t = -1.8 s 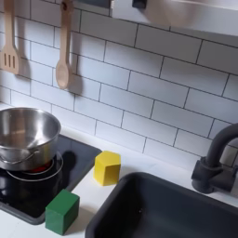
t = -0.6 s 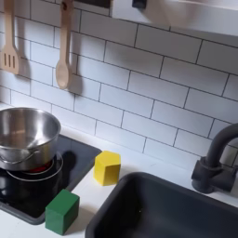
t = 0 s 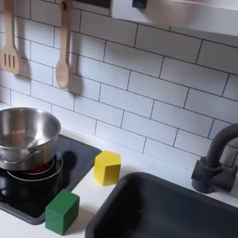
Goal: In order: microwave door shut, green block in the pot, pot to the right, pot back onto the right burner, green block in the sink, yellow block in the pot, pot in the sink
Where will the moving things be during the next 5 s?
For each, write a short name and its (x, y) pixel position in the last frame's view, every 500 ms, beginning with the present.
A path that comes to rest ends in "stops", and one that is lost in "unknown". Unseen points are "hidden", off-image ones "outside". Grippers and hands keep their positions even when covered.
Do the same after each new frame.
gripper: outside outside outside outside (22, 16) (34, 32) (68, 53) (116, 80) (165, 98) (186, 91) (190, 79)

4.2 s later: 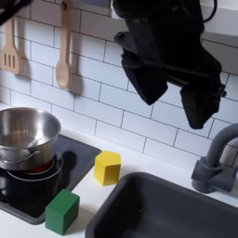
white microwave door: (178, 13) (179, 13) (180, 12) (181, 12) stops
gripper: (177, 98) (192, 86) (188, 75) (183, 68) (179, 60) (181, 53) (182, 51) (182, 52) (146, 76) (105, 115) (82, 137)

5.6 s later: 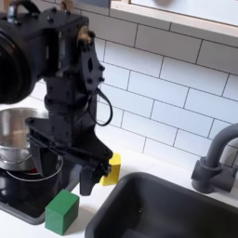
gripper: (69, 169) (63, 185) (60, 183) (50, 185) (59, 193) (66, 201) (64, 210) (66, 216) (61, 216) (62, 217) (63, 218)

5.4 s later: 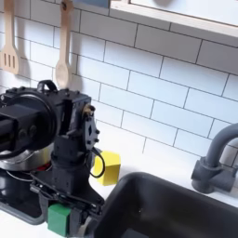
green block: (62, 215) (66, 194) (57, 168) (42, 146) (30, 130) (27, 123) (23, 118) (20, 136) (19, 142) stops
gripper: (64, 217) (69, 195) (61, 172) (43, 143) (31, 132) (31, 120) (25, 118) (22, 119) (22, 122) (21, 128) (19, 133)

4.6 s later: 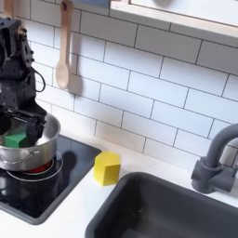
green block: (19, 142) (20, 143) (21, 143) (26, 147) (34, 154) (43, 160) (48, 165) (48, 167) (52, 173) (52, 173) (49, 172)
steel pot: (25, 139) (25, 140) (26, 140) (29, 144) (34, 150) (39, 156) (46, 161) (49, 164) (50, 169) stops
gripper: (20, 130) (20, 135) (22, 138) (29, 147) (40, 154) (48, 160) (50, 168) (48, 172) (55, 175) (55, 175) (49, 162)

